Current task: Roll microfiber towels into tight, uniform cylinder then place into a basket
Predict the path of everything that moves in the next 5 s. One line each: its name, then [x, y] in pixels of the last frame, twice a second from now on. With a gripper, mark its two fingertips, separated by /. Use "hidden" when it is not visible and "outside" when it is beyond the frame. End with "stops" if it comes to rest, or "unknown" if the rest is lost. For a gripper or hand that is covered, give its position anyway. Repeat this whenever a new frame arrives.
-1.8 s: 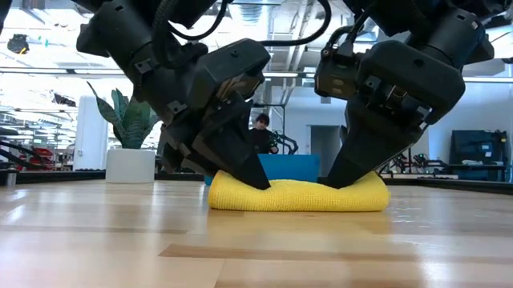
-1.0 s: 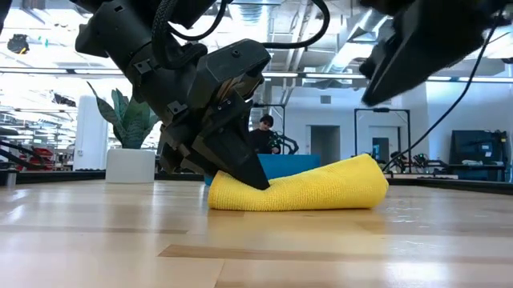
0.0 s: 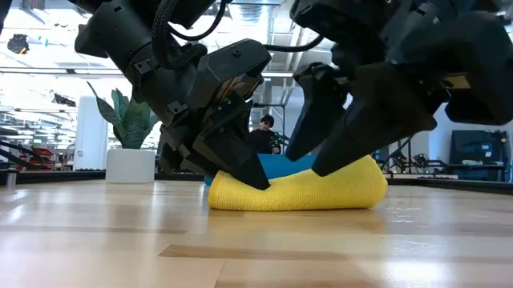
yellow microfiber towel: [299, 187] [294, 188] [290, 188] [301, 183] [303, 138] [283, 98] [272, 119] [269, 154] hidden hidden hidden
robot's left gripper: [239, 220]/[244, 219] [239, 220]/[244, 220] [232, 199]/[236, 198] [139, 169]/[139, 170] [133, 166]/[132, 166] [137, 152]/[133, 151] [171, 153]/[168, 149] [186, 166]/[184, 162] stops
robot's right gripper: [319, 176]/[289, 160] [306, 217]/[285, 193] [295, 220]/[289, 210] [301, 212]/[298, 208] [298, 132]/[296, 131] [283, 88]/[283, 87] [269, 110]/[269, 109] [270, 154]/[269, 152] [275, 161]/[275, 159] [275, 163]/[274, 159] [275, 163]/[273, 153]

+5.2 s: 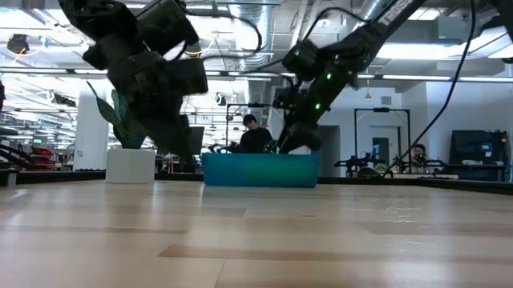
robot's left gripper: [191, 162]/[190, 158] [187, 72]/[184, 67] [161, 92]/[159, 89] [147, 95]/[144, 91] [142, 74]/[138, 69] [130, 48]/[125, 43] [135, 68]/[132, 64] stops
robot's right gripper: [280, 153]/[278, 143] [301, 99]/[301, 96] [339, 93]/[338, 96] [369, 67]/[365, 75] [401, 75]/[394, 86] [405, 80]/[399, 89] [397, 90]/[395, 98] stops

